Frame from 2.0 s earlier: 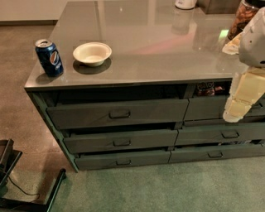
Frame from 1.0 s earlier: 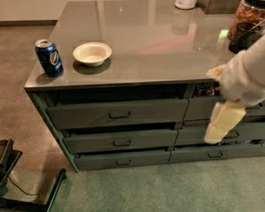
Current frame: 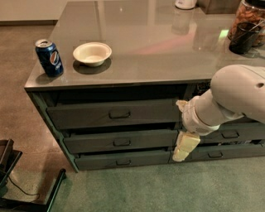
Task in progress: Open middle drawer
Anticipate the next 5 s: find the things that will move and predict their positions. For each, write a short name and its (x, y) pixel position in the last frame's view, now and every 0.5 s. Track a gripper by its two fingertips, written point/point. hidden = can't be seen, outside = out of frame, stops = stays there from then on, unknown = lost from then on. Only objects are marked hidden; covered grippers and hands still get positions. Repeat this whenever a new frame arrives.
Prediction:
robot gripper: (177, 103)/(177, 159) (172, 112)/(171, 165) (167, 122)/(166, 171) (163, 126)/(161, 172) (158, 130)/(156, 173) (155, 129)/(153, 171) (154, 129)/(152, 169) (151, 128)/(151, 167) (149, 127)/(149, 164) (146, 127)/(147, 163) (144, 127)/(145, 161)

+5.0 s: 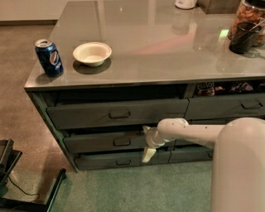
dark gray drawer with black handle: (121, 140) (121, 140) (121, 140) (121, 142) (121, 144) (121, 145) (121, 147) (121, 147) (121, 149) stops
robot gripper: (144, 127)/(145, 161) (143, 127)/(143, 160) (142, 128)/(142, 157) (142, 131)/(142, 153) (141, 134)/(141, 148) (141, 135)/(141, 149) (141, 137)/(141, 151) (141, 138)/(141, 153) (141, 140)/(142, 159) (143, 139)/(145, 172) (145, 141)/(147, 179)

